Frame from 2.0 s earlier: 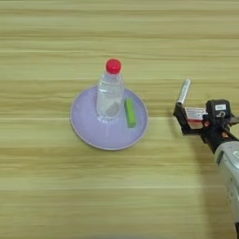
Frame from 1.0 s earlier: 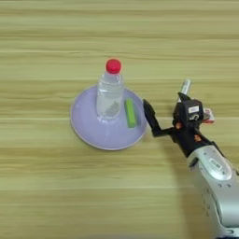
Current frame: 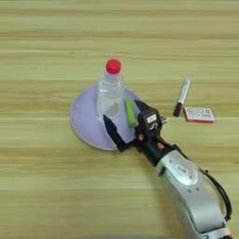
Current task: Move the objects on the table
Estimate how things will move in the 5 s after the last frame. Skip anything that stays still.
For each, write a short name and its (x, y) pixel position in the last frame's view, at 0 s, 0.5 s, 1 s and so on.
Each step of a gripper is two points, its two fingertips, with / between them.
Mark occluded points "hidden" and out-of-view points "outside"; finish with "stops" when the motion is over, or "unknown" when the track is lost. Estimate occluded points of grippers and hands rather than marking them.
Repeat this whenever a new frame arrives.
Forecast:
clear water bottle with red cap: (111, 92) (111, 92) (111, 92) (111, 92) (112, 91) (140, 85) (175, 78) (209, 72) (229, 85) (235, 102) (234, 102)
black robot gripper: (103, 115)/(134, 100) (99, 110)/(129, 94) (98, 103)/(127, 88) (91, 99)/(121, 81) (95, 93)/(120, 79) (123, 85)/(149, 76) (158, 77)/(184, 73) (192, 69)/(220, 70) (219, 76)/(237, 79) (229, 86)/(237, 89) (226, 88)/(237, 91)

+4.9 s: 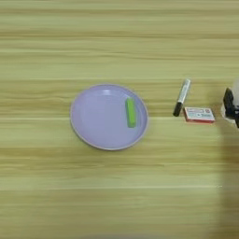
black robot gripper: (228, 88)/(237, 90) (220, 90)/(237, 92) (213, 95)/(237, 96) (207, 107)/(237, 108) (201, 116)/(236, 116) (191, 116)/(227, 116) (182, 117)/(217, 115) (177, 112)/(212, 110) (176, 103)/(210, 101) (176, 102)/(209, 101) (174, 104)/(207, 101)

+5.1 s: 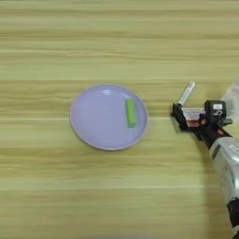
small red and white box: (196, 115) (184, 122) (173, 128) (170, 129) (170, 129) (170, 129) (172, 130) (170, 124) (153, 108) (136, 91) (113, 100)
white marker with black cap: (183, 99) (177, 103) (176, 105) stops
black robot gripper: (174, 104)/(207, 102) (159, 112)/(190, 110) (149, 118)/(178, 115) (147, 122)/(176, 117) (149, 127)/(179, 118) (150, 125)/(176, 117) (153, 125)/(178, 118) (150, 121)/(174, 112) (133, 107)/(155, 95) (116, 93)/(136, 77) (94, 106)/(111, 87)

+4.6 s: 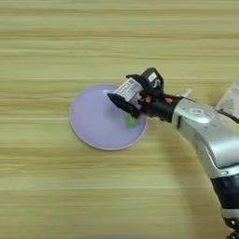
small red and white box: (127, 90) (111, 102) (96, 113) (98, 120) (98, 120) (98, 120) (98, 120) (98, 120) (99, 120) (100, 126) (104, 132)
round purple plate: (108, 117) (108, 117) (108, 117) (108, 117) (108, 117) (108, 117) (108, 117) (108, 117) (108, 117) (106, 120) (104, 124)
black robot gripper: (108, 94)/(126, 77) (92, 108)/(108, 89) (79, 121)/(93, 100) (80, 127)/(94, 102) (78, 118)/(96, 90) (91, 98)/(119, 79) (109, 101)/(143, 92) (114, 109)/(146, 103) (115, 112)/(146, 105) (120, 112)/(141, 107) (124, 112)/(136, 108)

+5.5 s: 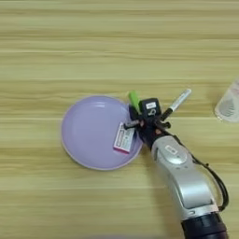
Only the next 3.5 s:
green rectangular block: (137, 105) (149, 85) (169, 96) (188, 108) (195, 114) (195, 116) stops
black robot gripper: (130, 105)/(141, 102) (142, 86)/(155, 84) (161, 97)/(174, 95) (181, 109)/(193, 107) (188, 114)/(200, 112) (184, 111)/(201, 109) (177, 103)/(204, 101) (171, 97)/(207, 95)

